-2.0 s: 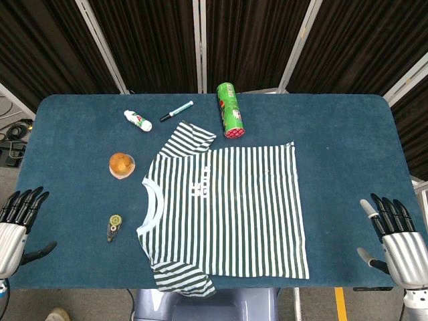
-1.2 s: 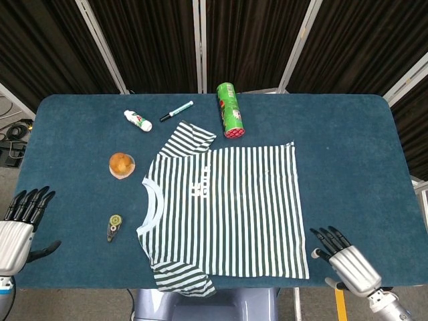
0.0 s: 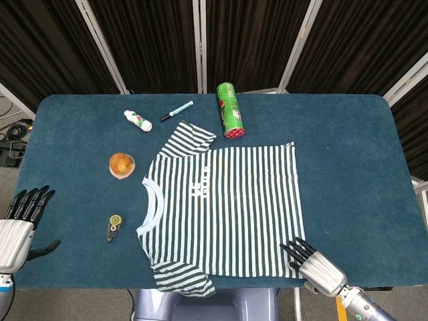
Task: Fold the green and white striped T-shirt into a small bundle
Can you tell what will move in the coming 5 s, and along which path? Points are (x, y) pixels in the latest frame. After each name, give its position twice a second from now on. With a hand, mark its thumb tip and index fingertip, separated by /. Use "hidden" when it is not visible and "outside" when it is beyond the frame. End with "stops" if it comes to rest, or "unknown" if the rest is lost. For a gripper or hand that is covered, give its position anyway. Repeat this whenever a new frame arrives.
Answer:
left robot hand: (60, 241)/(54, 191) (60, 240)/(53, 191) (61, 240)/(55, 191) (70, 242)/(67, 198) (107, 249)/(113, 227) (141, 255)/(147, 247) (150, 261)/(157, 256) (152, 261)/(160, 257) (157, 261)/(163, 256) stops
right robot hand: (306, 284)/(291, 266) (306, 282)/(291, 265) (302, 275)/(291, 263) (299, 270)/(293, 263) (297, 266)/(291, 258) stops

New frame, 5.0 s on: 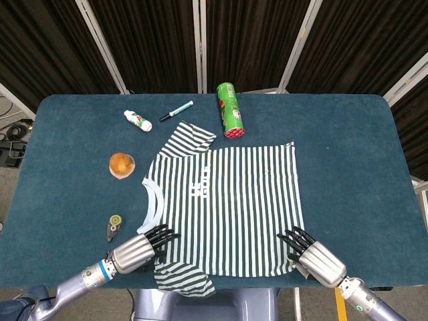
green and white striped T-shirt: (221, 211) (217, 219) (213, 228) (211, 239) (210, 247) (209, 252) (209, 251) (208, 237) (208, 224) (208, 216) (207, 213)
left robot hand: (160, 261)/(164, 259) (151, 274)/(155, 270) (142, 286)/(148, 281) (139, 302)/(145, 297) (135, 311)/(140, 306) (133, 315)/(138, 311) (134, 311)/(139, 306) (140, 281)/(146, 275) (150, 240)/(156, 234) (154, 213)/(159, 207) (151, 197)/(156, 191)
right robot hand: (294, 265)/(290, 258) (293, 278)/(288, 272) (292, 291)/(286, 286) (293, 306)/(288, 300) (292, 318)/(286, 312) (292, 320)/(286, 317) (293, 318)/(287, 312) (298, 284)/(293, 277) (298, 236)/(294, 229) (294, 207)/(290, 200) (288, 192)/(285, 185)

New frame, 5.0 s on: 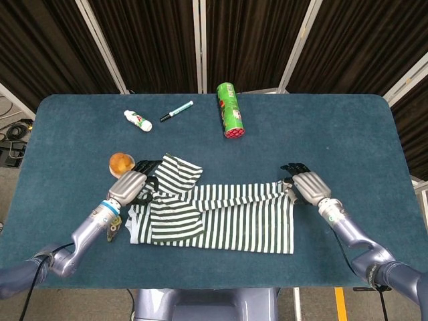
left robot hand: (151, 196)/(156, 190) (149, 192)/(154, 186) (150, 192)/(154, 185) (148, 190)/(154, 163) (140, 182)/(148, 147) (150, 174)/(160, 147) (165, 173)/(175, 152) (172, 173)/(180, 156) (168, 169)/(174, 155) (167, 168)/(171, 158) (167, 168)/(170, 160)
right robot hand: (288, 191)/(284, 184) (288, 185)/(285, 178) (287, 193)/(278, 163) (295, 200)/(285, 162) (313, 214)/(305, 169) (335, 224)/(335, 176) (344, 226)/(349, 177) stops

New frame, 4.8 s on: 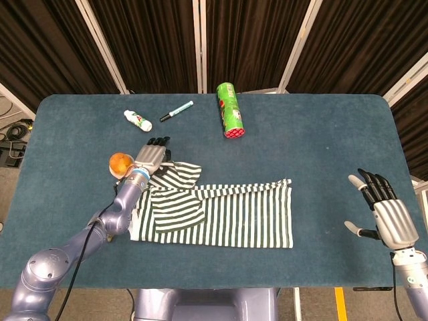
left robot hand: (167, 168)/(169, 160) (169, 169)/(172, 160) (169, 168)/(173, 161) (163, 178)/(167, 172) (158, 189)/(162, 183) (153, 201)/(165, 187) (142, 206)/(168, 177) (134, 202)/(160, 177) (138, 201)/(161, 186) (147, 205)/(165, 196) (150, 206)/(165, 198)

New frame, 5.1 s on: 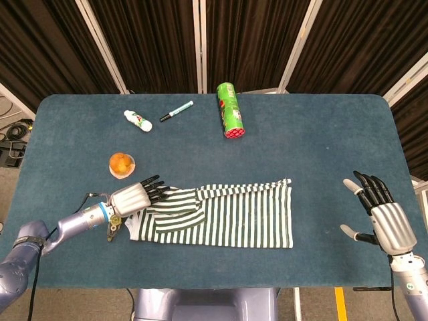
green and white striped T-shirt: (211, 215) (211, 215) (212, 215) (212, 215) (213, 215) (213, 215) (204, 214) (177, 211) (143, 207) (115, 204) (138, 204)
left robot hand: (150, 206)/(165, 198) (153, 206)/(164, 199) (156, 206)/(164, 201) (158, 206)/(166, 202) (160, 206)/(167, 201) (160, 206)/(167, 201) (150, 203)/(157, 198) (121, 198)/(128, 193) (86, 193)/(94, 187) (57, 189)/(64, 183) (102, 190)/(109, 183)

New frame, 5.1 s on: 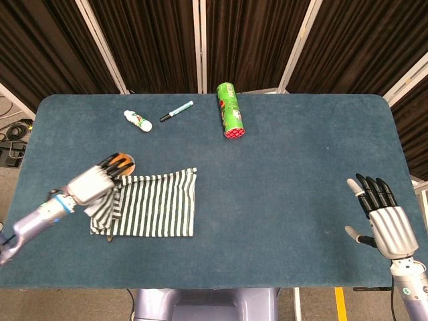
green and white striped T-shirt: (143, 204) (152, 204) (156, 204) (158, 204) stops
left robot hand: (111, 190)/(118, 183) (148, 185)/(156, 179) (166, 189)/(173, 183) (175, 191)/(186, 181) (166, 194)/(195, 168) (142, 203)/(173, 174) (146, 207)/(175, 179) (164, 207)/(192, 177) (179, 213)/(208, 184) (189, 220)/(217, 193) (193, 221)/(220, 193)
right robot hand: (346, 228)/(348, 181) (350, 227)/(353, 179) (349, 226)/(353, 179) (350, 225)/(355, 177) (349, 226)/(353, 179) (348, 227)/(352, 180) (348, 227)/(353, 179) (350, 226)/(355, 178) stops

